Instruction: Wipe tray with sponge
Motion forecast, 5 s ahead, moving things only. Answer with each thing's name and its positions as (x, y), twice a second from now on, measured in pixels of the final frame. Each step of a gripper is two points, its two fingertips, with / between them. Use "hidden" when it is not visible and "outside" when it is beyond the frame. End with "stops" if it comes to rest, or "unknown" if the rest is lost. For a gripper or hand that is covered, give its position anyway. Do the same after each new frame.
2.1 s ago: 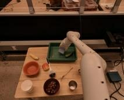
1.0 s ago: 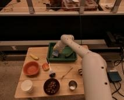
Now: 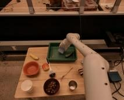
blue sponge: (61, 50) (57, 50) (55, 52) (58, 52) (62, 51) (58, 51) (55, 51) (55, 54) (59, 53) (60, 50) (58, 50)
robot's right gripper: (62, 48)/(60, 47) (58, 47)/(56, 46) (55, 50)/(53, 48) (60, 51)/(58, 50) (63, 49)/(60, 48) (60, 47)/(59, 45) (55, 49)/(53, 47) (55, 52)/(53, 51) (60, 51)/(58, 50) (62, 48)/(60, 47) (59, 47)/(57, 45)

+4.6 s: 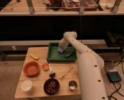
blue sponge: (60, 50) (57, 51) (55, 51) (56, 50) (58, 49) (59, 49) (57, 51) (57, 53) (61, 54) (61, 51) (56, 50)
robot's right gripper: (61, 47)/(59, 46) (58, 47)/(57, 45) (56, 50)/(55, 48) (60, 51)/(58, 49) (63, 48)/(61, 47) (60, 46)/(58, 44) (57, 47)/(56, 45) (57, 51)/(55, 50) (62, 53)/(60, 51) (63, 48)/(61, 46) (57, 47)/(55, 46)

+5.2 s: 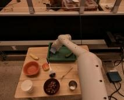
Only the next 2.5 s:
blue sponge: (53, 50) (54, 54) (59, 54) (59, 52) (54, 51) (53, 54)
robot's right gripper: (54, 48)/(52, 46) (53, 53)/(51, 52) (60, 52)/(58, 51) (61, 49)/(59, 47) (54, 48)/(52, 46) (53, 52)/(50, 50)

